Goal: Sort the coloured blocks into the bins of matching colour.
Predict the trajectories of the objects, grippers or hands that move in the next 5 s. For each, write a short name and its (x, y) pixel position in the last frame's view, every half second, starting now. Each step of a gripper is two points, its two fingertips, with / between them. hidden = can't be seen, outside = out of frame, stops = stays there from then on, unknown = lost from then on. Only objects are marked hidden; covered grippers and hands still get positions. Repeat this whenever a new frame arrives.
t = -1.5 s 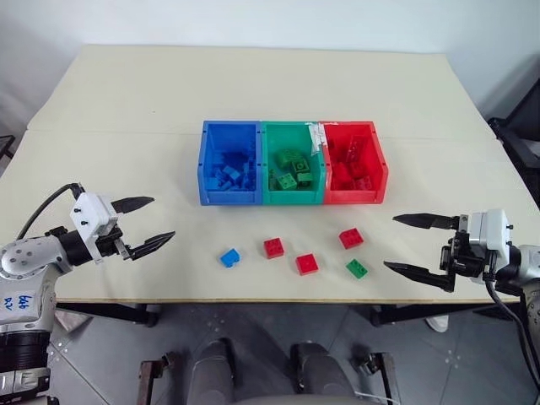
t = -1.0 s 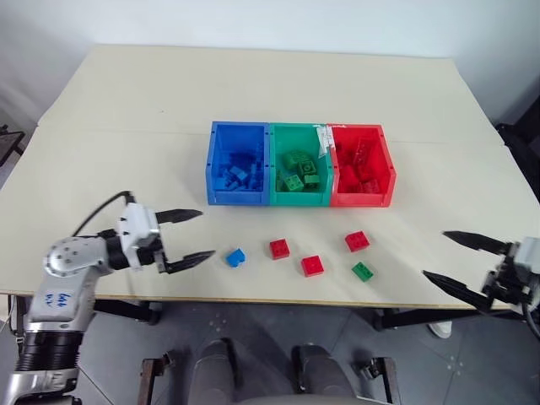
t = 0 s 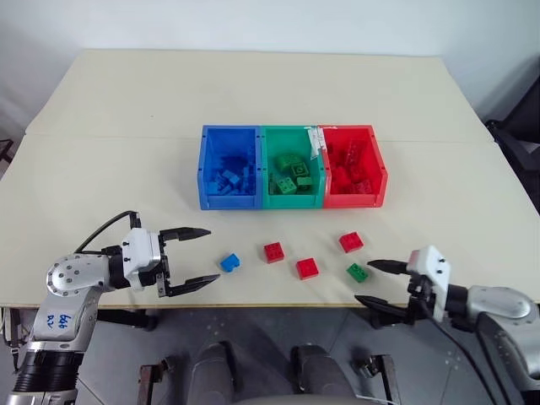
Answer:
green block: (357, 273) (332, 232) (306, 191) (279, 158) (276, 158) stops
red block: (351, 242) (350, 242) (349, 241) (345, 240) (343, 240) (340, 240) (343, 240) (346, 218) (351, 182) (353, 153) (344, 157)
blue block: (229, 262) (228, 263) (226, 263) (223, 264) (222, 265) stops
left gripper: (211, 232)/(220, 275) (200, 225)/(215, 264) (189, 218)/(210, 253) (181, 212)/(207, 246) (207, 218)/(224, 256) (232, 225)/(240, 266) (220, 230)/(229, 272) (210, 224)/(223, 265) (209, 211)/(227, 250) (212, 208)/(231, 246) (218, 214)/(234, 253)
right gripper: (367, 263)/(354, 296) (342, 220)/(329, 245) (317, 176)/(303, 194) (297, 138)/(278, 154) (349, 180)/(332, 206) (401, 222)/(386, 257) (364, 222)/(361, 257) (353, 206)/(350, 234) (363, 176)/(351, 194) (375, 163)/(360, 182) (391, 190)/(375, 225)

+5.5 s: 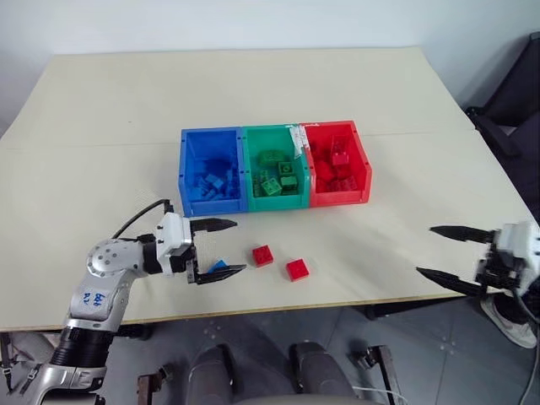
green block: (270, 158) (277, 157) (277, 157) (272, 157) (270, 156) (271, 157) (275, 157) (276, 158) (280, 158) (283, 158) hidden
red block: (340, 157) (346, 159) (346, 159) (342, 158) (342, 156) (343, 157) (347, 158) (348, 158) (352, 159) (357, 161) (361, 162)
red block: (297, 270) (300, 271) (301, 271) (329, 183) (337, 181) (335, 181) (338, 182) (338, 182) (342, 183) (347, 184) (351, 185)
red block: (262, 256) (266, 256) (266, 256) (263, 256) (262, 257) (263, 257) (266, 256) (266, 256) (271, 252) (288, 233) (346, 160)
blue block: (219, 269) (221, 269) (221, 269) (219, 270) (218, 273) (218, 270) hidden hidden (225, 269) (229, 266) (232, 265)
left gripper: (238, 224)/(246, 266) (197, 237)/(209, 277) (200, 242)/(213, 284) (217, 217)/(233, 258) (225, 211)/(242, 252) (169, 231)/(187, 267) (190, 234)/(206, 270) (247, 237)/(261, 274) (261, 238)/(272, 265) (281, 227)/(288, 243) (338, 154)/(347, 172)
right gripper: (429, 229)/(416, 268) (306, 246)/(312, 288) (296, 262)/(300, 282) (339, 177)/(324, 194) (357, 138)/(333, 163) (370, 205)/(363, 247) (366, 230)/(365, 278) (358, 240)/(358, 289) (357, 242)/(355, 291) (370, 234)/(361, 279) (428, 205)/(395, 236)

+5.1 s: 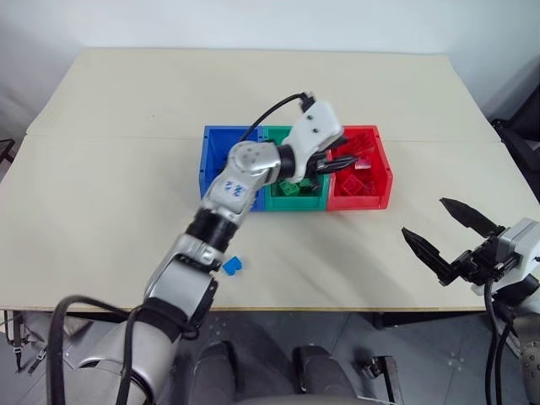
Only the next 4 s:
red block: (358, 145) (343, 160) (342, 162) (343, 163) (345, 164) (346, 164) (346, 164) (345, 163) (341, 162)
blue block: (232, 265) hidden (227, 267) (229, 266) (231, 264) (231, 262) (235, 230) (241, 157) (228, 166)
left gripper: (349, 139)/(359, 158) (345, 141)/(359, 170) (265, 179)/(273, 223) (165, 235)/(181, 270) (185, 244)/(200, 272) (213, 252)/(225, 270) (226, 226)/(237, 239) (231, 157)/(244, 167) (217, 143)/(246, 169)
right gripper: (440, 199)/(402, 228) (435, 199)/(394, 228) (394, 201)/(368, 238) (368, 229)/(363, 274) (363, 234)/(361, 280) (355, 236)/(356, 284) (361, 223)/(354, 268) (385, 189)/(360, 224) (387, 185)/(360, 220)

